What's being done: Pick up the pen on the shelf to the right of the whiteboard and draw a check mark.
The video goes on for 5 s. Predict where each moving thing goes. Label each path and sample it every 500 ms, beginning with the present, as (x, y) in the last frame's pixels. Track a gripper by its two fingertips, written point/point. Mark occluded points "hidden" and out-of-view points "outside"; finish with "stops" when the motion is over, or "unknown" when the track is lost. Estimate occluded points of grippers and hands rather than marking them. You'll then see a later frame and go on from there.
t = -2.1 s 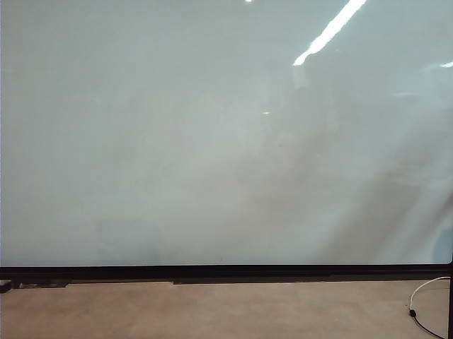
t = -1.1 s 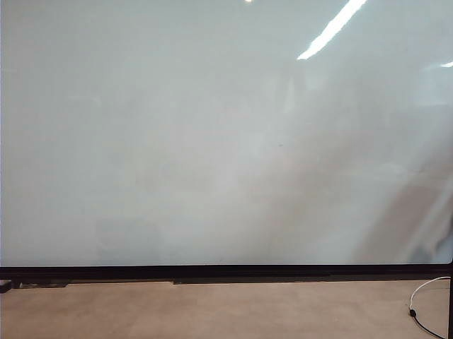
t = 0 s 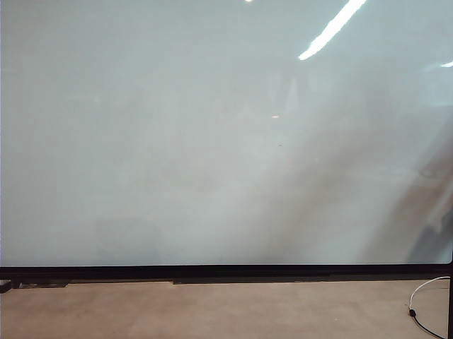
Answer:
white marker pen with black tip: hidden hidden hidden hidden hidden hidden hidden hidden hidden (353, 96) (300, 109)
robot's right gripper: outside outside outside outside outside outside outside outside outside (361, 86)/(365, 87) (309, 100)/(313, 102)

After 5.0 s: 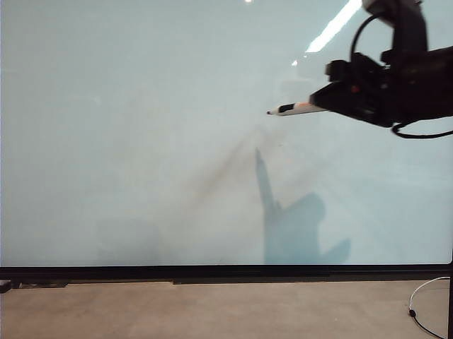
white marker pen with black tip: (303, 107) (266, 124) (262, 126) (264, 134) (269, 143) (283, 157) (287, 156) (291, 151) (296, 145) (305, 135) (314, 130)
robot's right gripper: (314, 99)/(318, 101) (272, 117)/(275, 118) (268, 118)/(272, 119) (270, 127)/(274, 128) (276, 137)/(279, 137) (285, 148)/(289, 148) (290, 146)/(293, 147) (298, 142)/(302, 142) (301, 136)/(304, 137) (305, 128)/(309, 129) (321, 121)/(325, 121)

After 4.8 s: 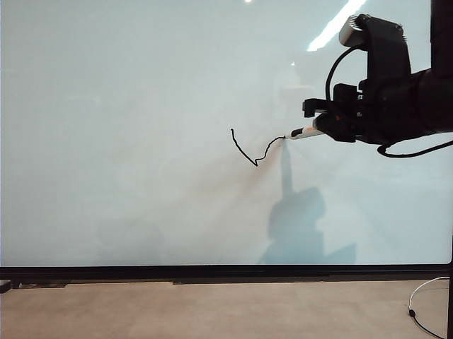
white marker pen with black tip: (312, 131) (317, 127) (323, 121) (328, 114) (338, 104) (348, 102) (365, 94) (391, 89) (404, 100) (410, 98) (426, 91)
robot's right gripper: (317, 123)/(321, 124) (322, 120)/(326, 120) (331, 111)/(335, 112) (336, 106)/(340, 107) (346, 95)/(350, 96) (352, 87)/(356, 88) (370, 81)/(374, 81) (401, 78)/(406, 78) (419, 93)/(424, 93) (419, 92)/(424, 92) (438, 81)/(443, 81)

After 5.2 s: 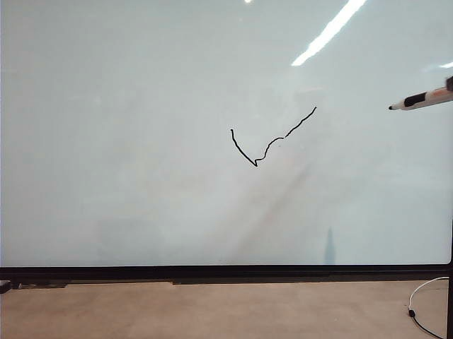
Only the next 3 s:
white marker pen with black tip: (442, 95) (450, 104) (451, 116) hidden hidden hidden hidden

